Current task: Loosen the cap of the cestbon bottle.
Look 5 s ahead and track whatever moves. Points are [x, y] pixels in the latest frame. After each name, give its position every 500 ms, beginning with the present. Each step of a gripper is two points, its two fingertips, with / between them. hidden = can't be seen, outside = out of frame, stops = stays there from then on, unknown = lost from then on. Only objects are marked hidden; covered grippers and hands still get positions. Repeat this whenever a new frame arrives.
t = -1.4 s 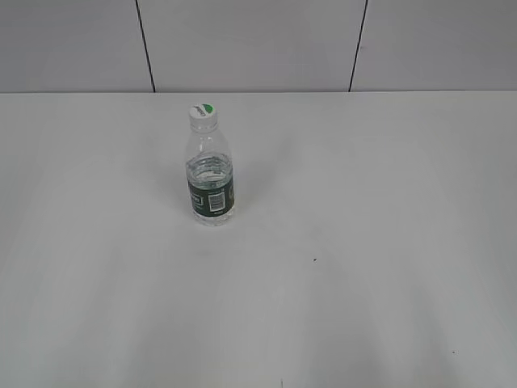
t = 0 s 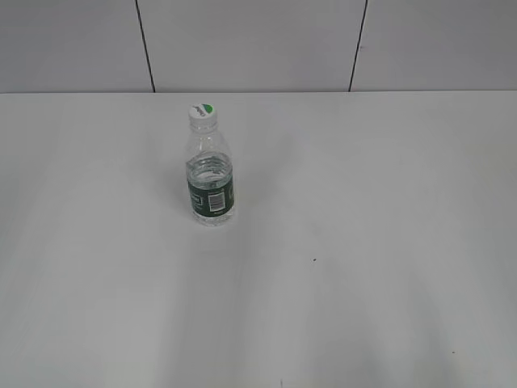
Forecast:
robot's left gripper: outside outside outside [10, 26]/[48, 31] [81, 104]/[112, 113] [82, 116]/[112, 126] [123, 165]/[141, 184] [133, 167]/[152, 187] [158, 167]/[184, 196] [170, 165]/[196, 191] [187, 180]/[211, 205]

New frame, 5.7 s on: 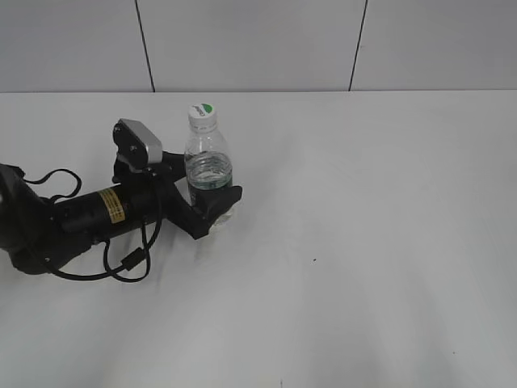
clear water bottle with green label: [209, 172] [209, 172] [208, 171] [212, 164] [216, 158] [228, 165] [250, 190] [267, 210] stops
white and green bottle cap: [203, 115] [203, 115] [200, 113] [204, 104] [209, 95] [222, 101] [247, 125] [267, 144] stops
robot's left gripper: [214, 164]/[237, 185] [219, 165]/[242, 187] [217, 162]/[241, 182] [226, 169]/[241, 184] [231, 170]/[246, 187] [259, 162]/[271, 182] [291, 195]/[302, 216] [290, 216]/[301, 236] stops

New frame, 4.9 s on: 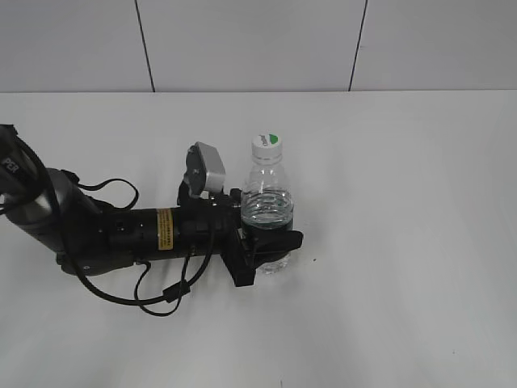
white and green bottle cap: [267, 146] [269, 149] [273, 158] [275, 161] stops
robot's right gripper: outside outside outside [431, 12]/[477, 1] [319, 105]/[362, 89] [257, 132]/[302, 118] [252, 158]/[294, 140] [254, 163]/[295, 145] [255, 170]/[294, 152] [263, 167]/[283, 157] [270, 171]/[274, 152]

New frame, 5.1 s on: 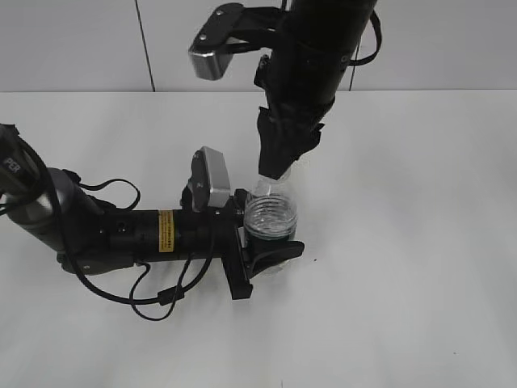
white and green bottle cap: [276, 162] [291, 138] [306, 114] [320, 90] [378, 100] [415, 167] [414, 206] [411, 222] [408, 230] stops
robot's right gripper: [271, 171]/[273, 151] [283, 168]/[268, 148] [289, 140]/[270, 119] [307, 94]/[317, 73] [370, 90]/[392, 77] [410, 181]/[430, 174] [395, 212]/[413, 205] [397, 227]/[414, 219] [388, 238]/[424, 222] [392, 229]/[428, 213] [393, 225]/[429, 209]

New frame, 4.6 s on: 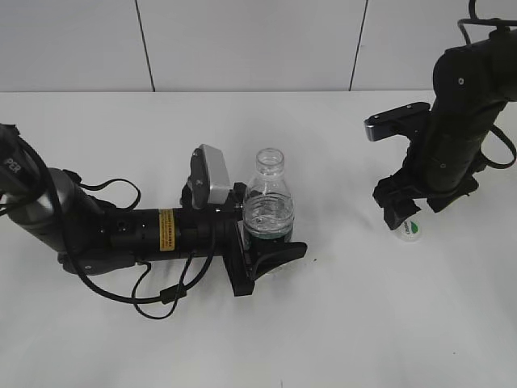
robot's left gripper: [293, 212]/[305, 244] [293, 206]/[308, 237] [298, 163]/[315, 192] [302, 99]/[321, 121] [183, 50]/[220, 54] [43, 138]/[86, 140] outside/[30, 133] outside/[28, 135] outside outside outside
robot's right gripper: [392, 227]/[428, 210] [393, 225]/[429, 209] [393, 225]/[429, 209] [397, 219]/[434, 203] [411, 189]/[451, 172] [426, 184]/[468, 166] [444, 179]/[489, 166] [465, 176]/[512, 167] [475, 161]/outside [498, 129]/outside [513, 110]/outside

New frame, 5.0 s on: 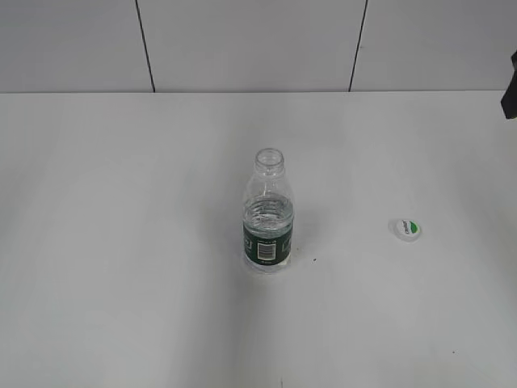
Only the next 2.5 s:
robot's right gripper: [513, 111]/outside outside outside outside stops

